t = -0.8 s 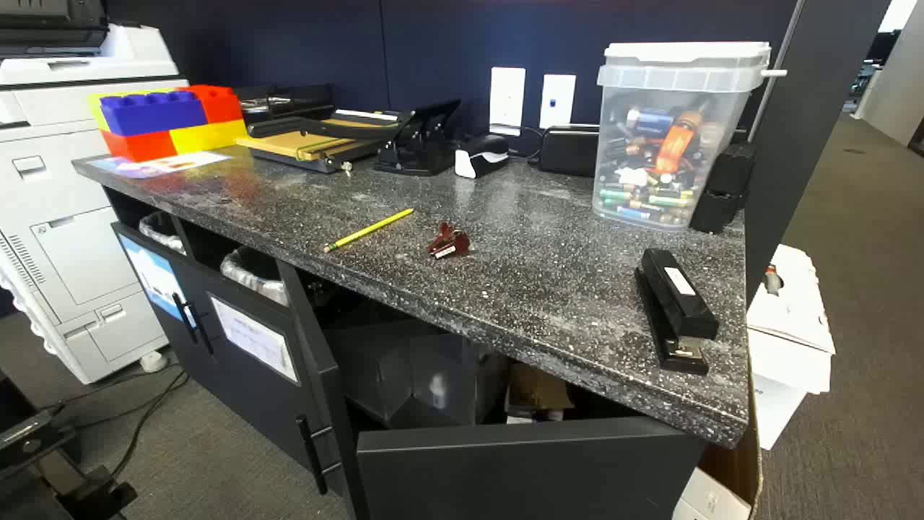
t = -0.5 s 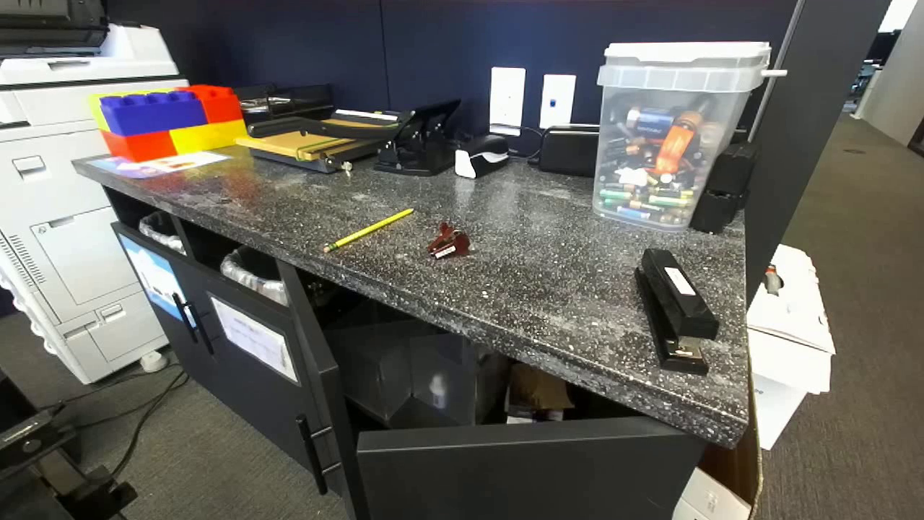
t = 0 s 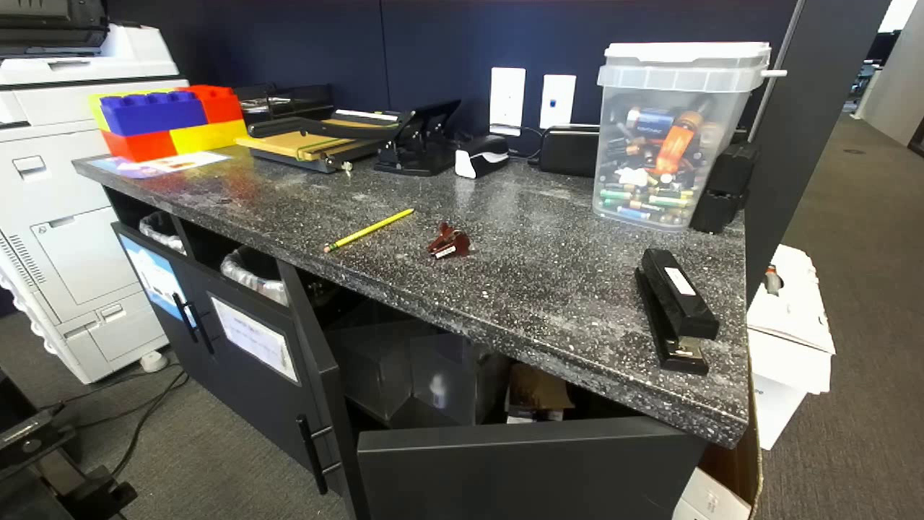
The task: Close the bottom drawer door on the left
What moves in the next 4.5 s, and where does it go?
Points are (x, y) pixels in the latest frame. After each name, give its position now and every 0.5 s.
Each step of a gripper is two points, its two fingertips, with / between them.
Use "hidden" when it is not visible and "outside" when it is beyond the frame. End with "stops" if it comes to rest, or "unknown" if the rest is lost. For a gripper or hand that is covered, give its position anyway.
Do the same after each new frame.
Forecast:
black cabinet door with handle: (321, 403) (321, 403) (321, 403) (321, 403) (321, 403) (321, 403) (324, 404) (337, 406) (355, 405) (367, 404)
gripper: outside (160, 158)/(147, 124) (218, 298)/(206, 255) (220, 342)/(209, 299) (245, 356)/(225, 315) (260, 370)/(236, 332) (298, 369)/(272, 333) (330, 351)/(302, 318) (353, 320)/(322, 288) (338, 364)/(309, 332)

